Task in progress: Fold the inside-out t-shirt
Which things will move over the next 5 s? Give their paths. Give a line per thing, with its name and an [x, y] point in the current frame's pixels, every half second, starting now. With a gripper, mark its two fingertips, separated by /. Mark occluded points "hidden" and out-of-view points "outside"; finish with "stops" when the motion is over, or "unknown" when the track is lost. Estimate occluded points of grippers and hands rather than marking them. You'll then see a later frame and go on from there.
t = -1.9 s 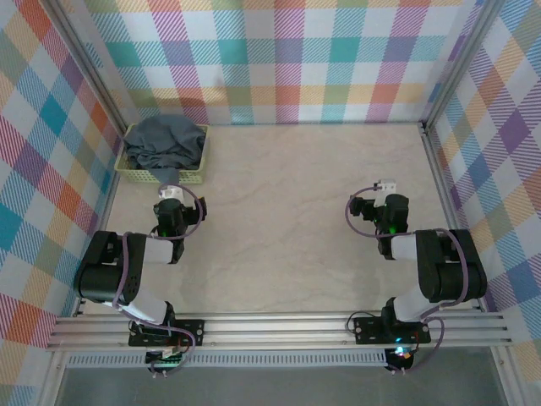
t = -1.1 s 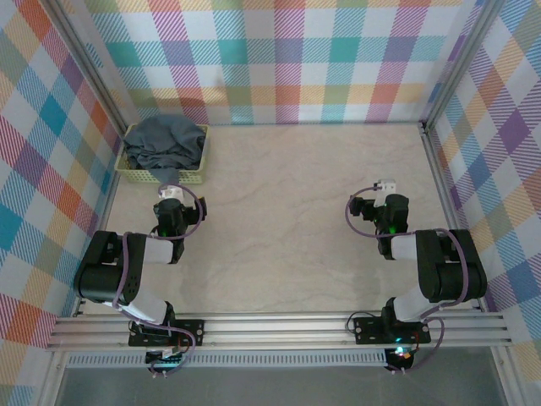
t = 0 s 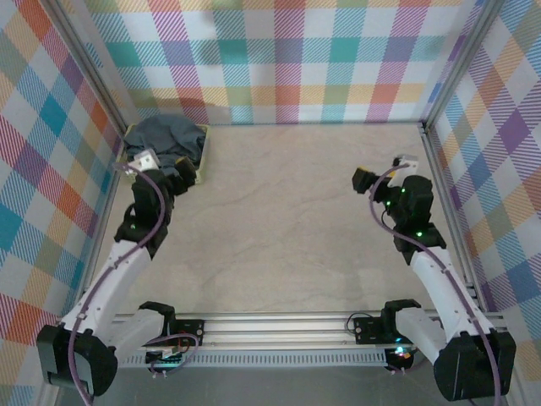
dark grey t-shirt: [165, 145] [165, 145] [165, 145] [166, 145] [221, 141] [276, 136] [292, 154] [283, 189] [277, 210] stops
robot's left gripper: [153, 175]/[183, 162] [148, 148]/[174, 130] [146, 163]/[166, 147] [163, 156]/[166, 153] [156, 113]/[157, 112] [239, 65]/[241, 65] [268, 168]/[277, 167] [226, 225]/[249, 221] [218, 239]/[240, 233] [227, 246]/[247, 240] [241, 237]/[260, 233]
robot's right gripper: [361, 169]/[390, 173] [358, 185]/[383, 197] [350, 191]/[373, 204] [349, 191]/[372, 204] [351, 197]/[374, 211] [356, 199]/[380, 213] [355, 202]/[378, 215] [316, 225]/[339, 229] [266, 237]/[282, 233] [278, 226]/[279, 226] [302, 202]/[302, 202]

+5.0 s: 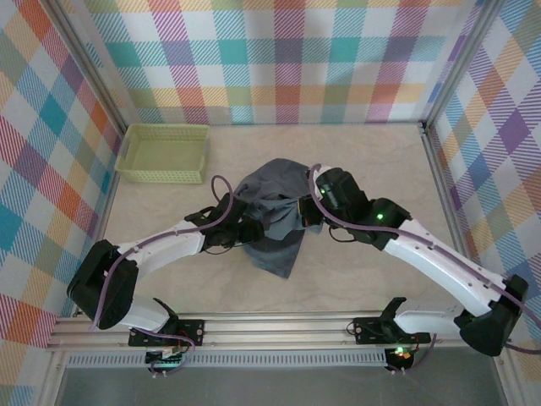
dark grey t-shirt: [278, 211] [290, 212] [302, 210] [321, 203] [319, 220] [316, 225] [314, 226] [318, 224] [317, 224] [317, 217] [318, 205]
robot's left gripper: [241, 237]/[260, 233] [246, 240]/[264, 237] [252, 227]/[253, 227] [233, 183]/[234, 183] [226, 206]/[245, 207] [221, 240]/[237, 237] [227, 234]/[238, 231] [227, 226]/[227, 226] [212, 229]/[224, 224] [222, 231]/[227, 229] [208, 196]/[208, 195]
robot's right gripper: [301, 202]/[302, 202] [338, 172]/[338, 171] [374, 160]/[375, 160] [436, 147]/[437, 147] [399, 162]/[400, 162] [396, 179]/[397, 179] [393, 184]/[394, 184] [409, 180]/[410, 180] [407, 181]/[408, 181] [403, 184]/[404, 185] [427, 168]/[428, 169]

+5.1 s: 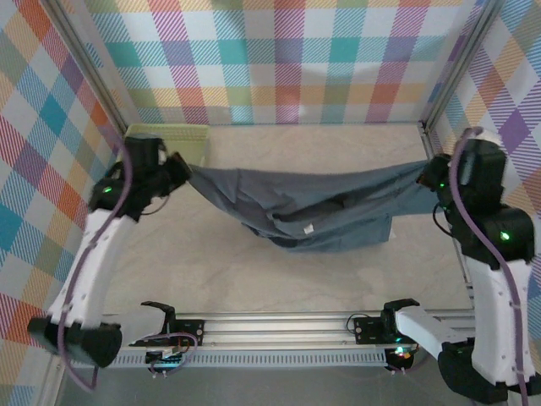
dark grey t-shirt: [318, 201] [319, 208] [303, 227] [302, 201] [295, 168] [286, 176] [290, 198] [294, 220] [295, 228] stops
robot's left gripper: [186, 170]/[187, 170] [125, 156]/[125, 156] [153, 130]/[153, 130] [193, 148]/[193, 147] [156, 123]/[157, 123] [70, 126]/[71, 126] [111, 114]/[111, 114] [189, 145]/[199, 133] [229, 157]/[246, 149] [230, 226]/[246, 219] [230, 241]/[246, 233]
robot's right gripper: [444, 159]/[445, 160] [512, 164]/[513, 164] [458, 120]/[459, 120] [407, 143]/[408, 144] [445, 125]/[446, 126] [526, 128]/[527, 128] [494, 116]/[495, 117] [394, 139]/[413, 150] [343, 147]/[367, 152] [289, 179]/[309, 172] [296, 178]/[309, 172]

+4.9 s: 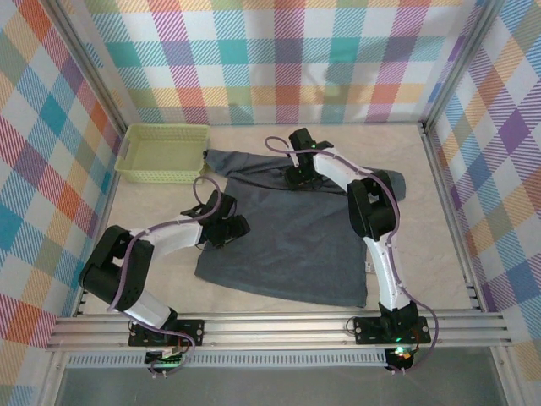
dark grey t-shirt: [295, 228] [297, 231] [298, 234] [300, 227] [303, 219] stops
robot's left gripper: [229, 238]/[245, 230] [233, 252]/[250, 245] [228, 257]/[246, 251] [224, 253]/[243, 250] [246, 246]/[264, 242] [243, 244]/[262, 243] [228, 253]/[247, 252] stops
robot's right gripper: [294, 183]/[309, 175] [308, 158]/[320, 154] [306, 173]/[327, 165] [312, 235]/[337, 231] [329, 225]/[352, 233] [336, 209]/[359, 217] [306, 269]/[328, 266] [304, 282]/[318, 280] [310, 281]/[314, 280] stops

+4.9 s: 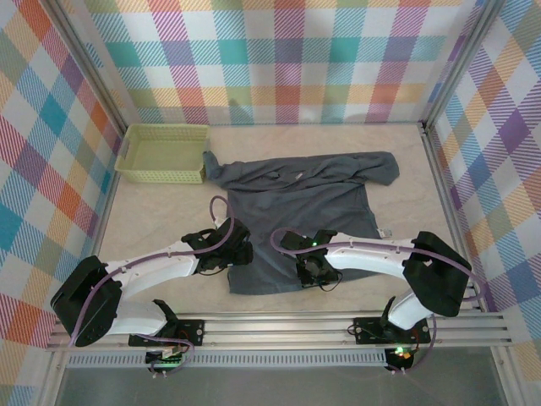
robot's left gripper: [227, 253]/[247, 252] [227, 253]/[247, 252] [232, 251]/[251, 251] [273, 258]/[292, 269] [285, 249]/[306, 261] [300, 242]/[300, 242] [301, 226]/[302, 226] [300, 223]/[301, 224] [300, 221]/[301, 221] [305, 202]/[305, 202] [324, 179]/[325, 179]
robot's right gripper: [313, 281]/[317, 281] [314, 282]/[315, 282] [314, 272]/[314, 272] [314, 260]/[315, 260] [311, 254]/[312, 254] [312, 250]/[320, 250] [304, 282]/[317, 277] [294, 264]/[306, 260] [293, 249]/[306, 245] [286, 205]/[309, 203] [279, 192]/[307, 194]

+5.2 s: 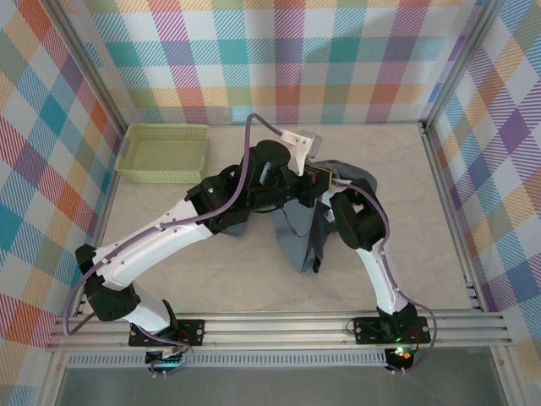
dark grey t-shirt: [301, 207] [291, 211] [281, 214] [277, 221] [282, 231] [287, 238] [286, 240] [287, 238] [289, 235] stops
robot's left gripper: [331, 175]/[331, 176] [323, 160]/[324, 160] [248, 129]/[249, 129] [223, 163]/[224, 162] [222, 189]/[223, 189] [235, 212]/[254, 214] [266, 219]/[282, 221] [253, 190]/[254, 190] [263, 214]/[264, 214] [269, 215]/[269, 215] [266, 222]/[266, 222]
robot's right gripper: [276, 188]/[302, 190] [279, 188]/[293, 188] [295, 213]/[296, 213] [299, 212]/[300, 212] [300, 212]/[301, 212] [308, 215]/[308, 214] [311, 224]/[312, 224] [347, 211]/[348, 211] [335, 234]/[351, 235] [298, 233]/[327, 227] [314, 230]/[315, 230]

